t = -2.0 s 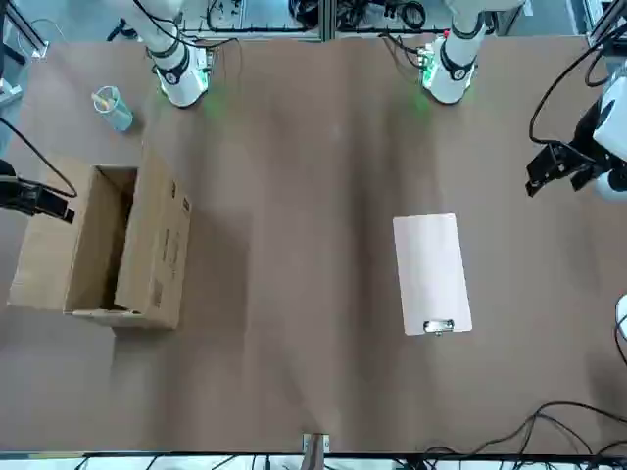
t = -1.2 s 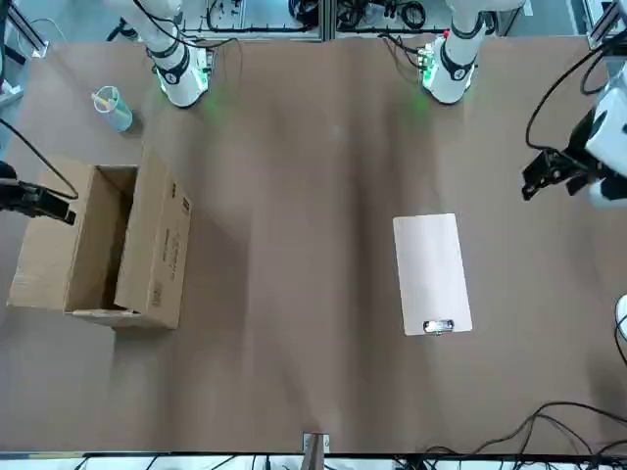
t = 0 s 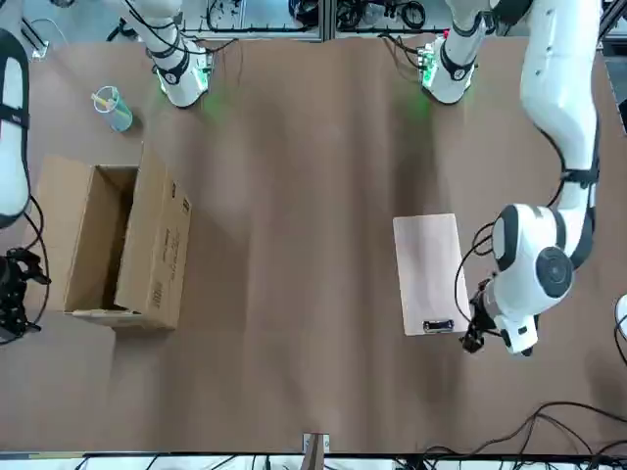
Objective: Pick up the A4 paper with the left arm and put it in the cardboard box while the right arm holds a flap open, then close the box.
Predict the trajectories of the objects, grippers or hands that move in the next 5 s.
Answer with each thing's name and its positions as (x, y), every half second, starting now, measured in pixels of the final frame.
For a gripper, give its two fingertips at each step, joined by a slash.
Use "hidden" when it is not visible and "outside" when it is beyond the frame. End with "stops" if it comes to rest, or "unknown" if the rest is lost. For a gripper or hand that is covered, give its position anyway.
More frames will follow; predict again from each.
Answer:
cardboard box: (114, 243) (114, 243) (114, 243) (114, 243) (113, 246) (113, 247) (118, 238) (174, 238) (223, 229) (272, 219) (303, 213)
white A4 paper with metal clip: (432, 274) (432, 274) (432, 274) (432, 274) (436, 275) (438, 275) (439, 276) (455, 282) (471, 258) (488, 233) (488, 198)
left gripper: (39, 327)/(29, 331) (49, 331)/(38, 336) (58, 335)/(47, 341) (68, 339)/(56, 347) (75, 327)/(64, 333) (77, 322)/(68, 328) (79, 315)/(70, 322) (136, 314)/(126, 321) (183, 302)/(173, 310) (230, 290)/(220, 298) (266, 283)/(257, 290)
right gripper: (461, 342)/(471, 352) (451, 336)/(461, 347) (440, 331)/(450, 341) (429, 325)/(440, 335) (428, 324)/(438, 333) (427, 324)/(438, 332) (429, 326)/(440, 334) (447, 328)/(458, 336) (459, 305)/(471, 313) (472, 283)/(484, 290) (468, 244)/(481, 252)

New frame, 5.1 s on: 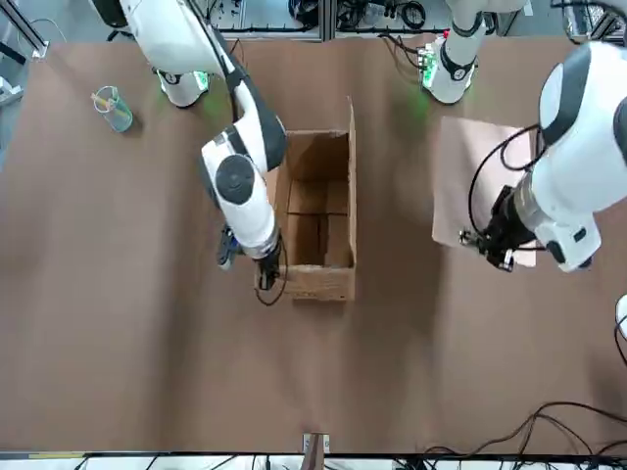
white A4 paper with metal clip: (487, 191) (476, 160) (452, 148) (422, 134) (383, 121) (347, 118) (324, 127) (317, 140) (320, 159) (322, 177) (320, 191)
left gripper: (273, 282)/(265, 289) (274, 289)/(265, 295) (273, 295)/(265, 300) (272, 298)/(263, 302) (263, 270)/(254, 273) (194, 266)/(183, 273) (110, 275)/(99, 287) (86, 247)/(79, 259) (96, 244)/(90, 255) (107, 241)/(101, 251) (132, 225)/(127, 234)
right gripper: (466, 236)/(479, 244) (457, 208)/(469, 215) (435, 199)/(448, 207) (409, 186)/(422, 193) (370, 168)/(383, 176) (333, 159)/(345, 166) (311, 164)/(323, 172) (307, 177)/(319, 185) (310, 199)/(322, 206) (314, 221)/(326, 227) (312, 235)/(324, 240)

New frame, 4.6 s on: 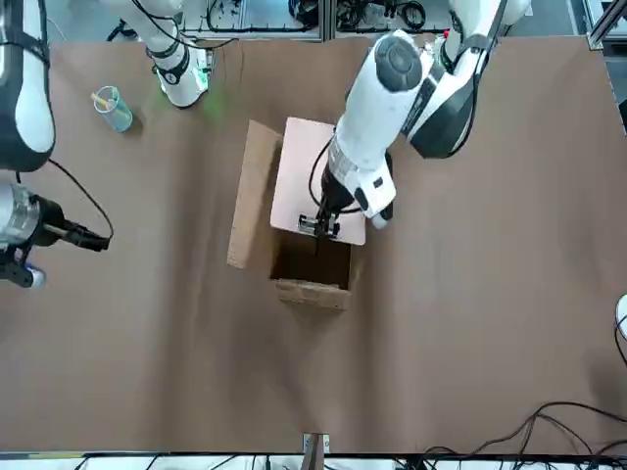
white A4 paper with metal clip: (322, 181) (320, 194) (319, 201) (321, 206) (323, 210) (323, 215) (323, 222) (321, 230) (320, 234) stops
left gripper: (109, 241)/(103, 251) (138, 221)/(133, 230) (156, 210)/(151, 220) (166, 207)/(162, 217) (176, 203)/(172, 214) (186, 200)/(183, 211) (190, 197)/(188, 208) (186, 192)/(183, 203) (179, 188)/(176, 198) (189, 188)/(186, 199) (208, 191)/(204, 203)
right gripper: (315, 225)/(326, 231) (312, 237)/(323, 242) (312, 246)/(323, 250) (314, 252)/(325, 256) (316, 258)/(327, 261) (315, 262)/(327, 265) (313, 265)/(325, 268) (311, 268)/(322, 271) (311, 272)/(324, 275) (348, 275)/(361, 281) (384, 277)/(399, 287)

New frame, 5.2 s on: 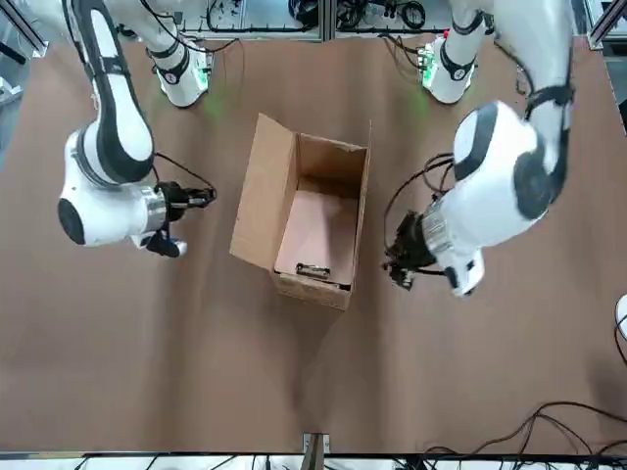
cardboard box: (306, 213) (306, 213) (307, 213) (312, 216) (320, 220) (323, 221) stops
left gripper: (215, 192)/(211, 205) (242, 197)/(239, 211) (246, 186)/(243, 200) (263, 186)/(260, 200) (287, 193)/(284, 206) (298, 196)/(296, 209) (305, 199)/(303, 210) (306, 198)/(304, 210) (306, 200)/(304, 211) (308, 203)/(306, 215) (284, 217)/(279, 230)
right gripper: (393, 278)/(409, 289) (343, 271)/(354, 281) (322, 275)/(332, 283) (319, 278)/(329, 285) (335, 278)/(346, 285) (391, 281)/(402, 289) (457, 278)/(466, 289) (507, 250)/(511, 260) (502, 207)/(505, 218) (498, 174)/(501, 186) (492, 182)/(495, 193)

